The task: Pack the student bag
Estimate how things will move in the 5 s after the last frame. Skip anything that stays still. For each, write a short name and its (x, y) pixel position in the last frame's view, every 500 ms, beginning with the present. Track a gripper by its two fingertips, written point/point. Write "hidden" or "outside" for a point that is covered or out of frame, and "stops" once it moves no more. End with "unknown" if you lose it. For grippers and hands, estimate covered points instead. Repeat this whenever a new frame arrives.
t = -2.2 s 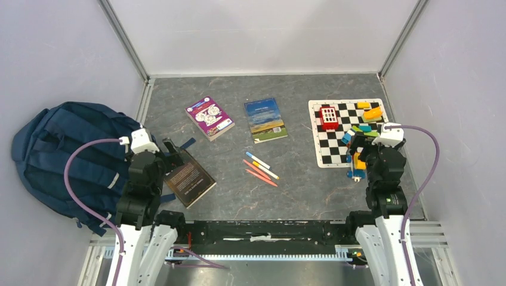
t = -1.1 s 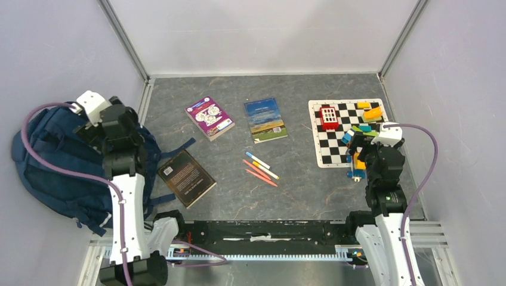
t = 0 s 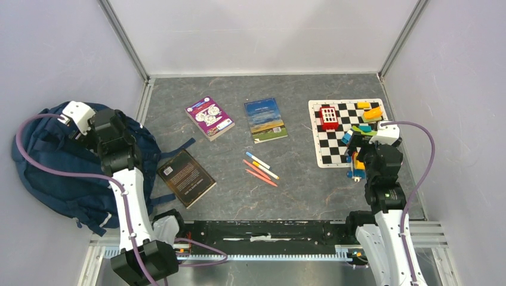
navy blue backpack: (83, 164) (106, 157) (153, 140) (200, 123) (205, 119) (202, 117) stops
robot's left gripper: (84, 141)/(94, 129) (90, 103)/(91, 102) (117, 61)/(119, 60) (182, 66)/(184, 66) (187, 71)/(189, 71) (185, 75)/(187, 74) (185, 76)/(186, 76) (184, 75)/(185, 74) (184, 75)/(185, 74) (181, 78)/(183, 77) (172, 98)/(193, 90)
robot's right gripper: (352, 138)/(377, 142) (349, 139)/(375, 142) (348, 137)/(374, 139) (334, 138)/(358, 135) (317, 138)/(337, 130) (261, 149)/(278, 133) (205, 173)/(220, 149) (188, 174)/(199, 151) (183, 172)/(191, 152) (198, 154)/(198, 154) (222, 147)/(222, 147)

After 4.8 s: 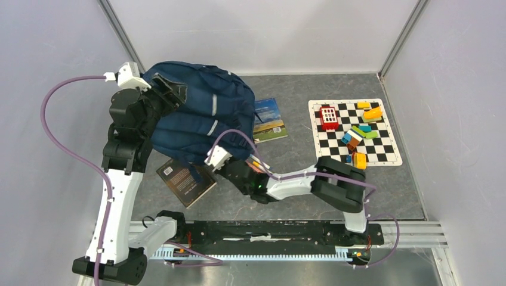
navy blue backpack: (199, 112) (198, 123) (197, 124) (198, 123) (201, 122) (221, 132) (223, 134) (221, 133) (217, 130) stops
blue landscape book: (266, 120) (266, 120) (266, 120) (266, 120) (266, 120) (274, 121) (276, 121) stops
robot's left gripper: (170, 92)/(186, 84) (168, 126)/(189, 120) (175, 171)/(192, 159) (185, 175)/(195, 166) (200, 169)/(200, 169) (197, 128)/(197, 128) (180, 145)/(197, 135) (180, 142)/(199, 137) (204, 170)/(217, 166) (213, 170)/(223, 166) (214, 164)/(221, 161)
robot's right gripper: (221, 154)/(221, 154) (223, 143)/(223, 143) (223, 140)/(223, 140) (224, 138)/(224, 138) (228, 135)/(228, 135) (251, 143)/(251, 143) (256, 150)/(256, 150) (254, 145)/(254, 145) (248, 140)/(248, 140) stops

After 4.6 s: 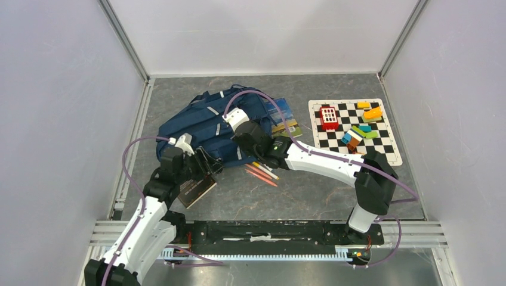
navy blue backpack: (215, 129) (215, 129) (214, 129) (214, 128) (218, 126) (224, 122) (227, 122) (229, 122) (230, 121) (232, 120) (237, 119)
blue landscape book: (279, 121) (279, 121) (279, 121) (279, 121) (281, 120) (284, 119) (284, 119) (285, 118) (285, 118) (286, 117) (291, 114)
robot's left gripper: (213, 168)/(223, 164) (215, 162)/(221, 160) (218, 158)/(219, 157) (211, 160)/(211, 160) (201, 162)/(201, 162) (211, 160)/(211, 160) (211, 159)/(211, 159) (209, 159)/(209, 159) (208, 159)/(208, 159) (207, 152)/(207, 152) (198, 148)/(198, 148)
robot's right gripper: (246, 139)/(246, 139) (245, 139)/(245, 139) (243, 140)/(243, 140) (242, 140)/(242, 140) (249, 137)/(249, 137) (256, 133)/(259, 131) (264, 156)/(282, 141) (255, 162)/(268, 144) (256, 146)/(257, 145) (269, 136)/(269, 136) (285, 130)/(285, 130)

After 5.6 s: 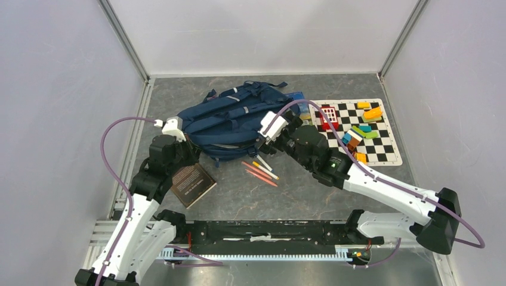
navy blue backpack: (238, 121) (239, 121) (239, 121) (244, 122) (249, 124) (252, 130) (254, 137) (255, 139) (255, 140) (251, 139) (234, 138)
purple book: hidden hidden hidden hidden (216, 118) (216, 118) (216, 118) (216, 118) (216, 118) (211, 118) (191, 121)
robot's left gripper: (201, 148)/(201, 148) (202, 148)/(202, 148) (202, 148)/(202, 148) (202, 147)/(202, 147) (196, 146)/(196, 146) (194, 139)/(194, 139) (181, 139)/(195, 136) (191, 136)/(209, 146) (203, 130)/(221, 146) (216, 131)/(227, 142) (218, 133)/(218, 133)
robot's right gripper: (260, 136)/(276, 114) (222, 157)/(228, 132) (216, 150)/(219, 130) (220, 135)/(220, 135) (242, 134)/(242, 134) (254, 132)/(254, 132) (258, 134)/(258, 134) (261, 122)/(261, 122) (258, 125)/(258, 125) (255, 130)/(255, 130) (253, 126)/(253, 126)

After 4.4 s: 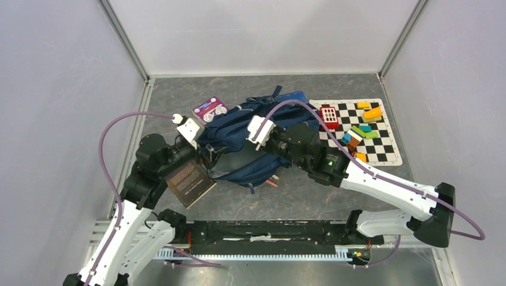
navy blue backpack: (255, 140) (238, 138) (222, 137) (205, 135) (200, 128) (201, 119) (202, 113) stops
purple book: (216, 118) (196, 120) (175, 123) (155, 125) (147, 127) stops
robot's left gripper: (210, 128)/(227, 146) (220, 134)/(220, 134) (202, 131)/(202, 131) (180, 134)/(180, 134) (184, 123)/(184, 123) (187, 109)/(187, 109) (182, 110)/(182, 110) stops
robot's right gripper: (255, 128)/(255, 128) (254, 129)/(254, 129) (233, 112)/(233, 112) (201, 109)/(201, 108) (233, 140)/(250, 122) (232, 183)/(249, 166) (213, 191)/(228, 180) (204, 191)/(218, 182) (203, 187)/(215, 178) (209, 180)/(209, 180) (208, 182)/(208, 182)

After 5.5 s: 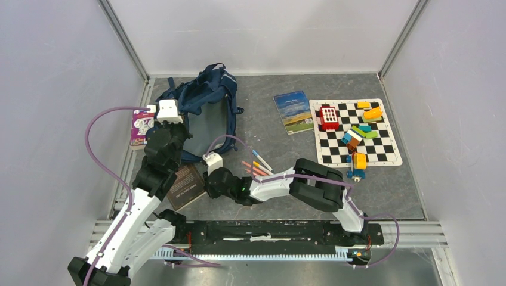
dark brown book: (179, 182) (178, 182) (176, 182) (191, 184) (224, 183) (238, 182) stops
robot's left gripper: (182, 112)/(182, 112) (182, 112)/(182, 112) (182, 112)/(182, 112) (182, 112)/(182, 112) (184, 113)/(184, 113) (196, 144)/(216, 145) (214, 171)/(229, 171) (220, 196)/(236, 193) (219, 195)/(232, 190) (221, 192)/(230, 188) (223, 189)/(230, 186)
robot's right gripper: (205, 186)/(207, 185) (201, 190)/(208, 184) (204, 186)/(204, 186) (215, 187)/(215, 187) (262, 190)/(262, 190) (263, 193)/(269, 188) (260, 191)/(271, 181) (256, 189)/(268, 179) (253, 189)/(264, 181) (252, 191)/(264, 184) (247, 191)/(257, 185)

